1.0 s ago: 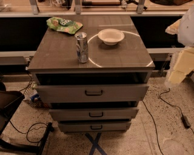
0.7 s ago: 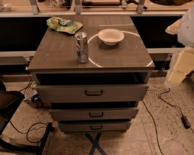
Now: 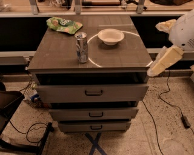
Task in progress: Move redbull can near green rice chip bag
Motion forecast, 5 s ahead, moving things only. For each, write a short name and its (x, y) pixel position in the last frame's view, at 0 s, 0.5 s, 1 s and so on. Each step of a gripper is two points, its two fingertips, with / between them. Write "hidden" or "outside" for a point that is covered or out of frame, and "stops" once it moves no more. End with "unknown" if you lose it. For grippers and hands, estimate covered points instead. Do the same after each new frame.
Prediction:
robot gripper: (149, 74)/(157, 26) (141, 69)/(149, 25) (132, 64)/(141, 24) (121, 60)/(130, 21) (110, 58)/(119, 23) (100, 58)/(108, 26) (92, 58)/(99, 29) (85, 57)/(92, 31) (78, 57)/(84, 34) (72, 51)/(76, 37) (72, 48)/(74, 39)

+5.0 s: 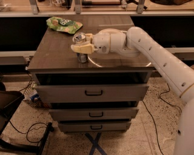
silver Red Bull can: (81, 48) (80, 48) (81, 41) (82, 30) (83, 22) (84, 16) (83, 15) (83, 15) (84, 15) (85, 16) (86, 16)
robot gripper: (72, 48)/(74, 39) (71, 48)/(73, 40) (72, 40)/(73, 32) (73, 28)/(75, 21) (74, 18)/(76, 12) (75, 12)/(77, 5) (75, 11)/(76, 5) (75, 11)/(77, 6) (75, 10)/(79, 6) (77, 11)/(81, 7) (79, 11)/(83, 8)

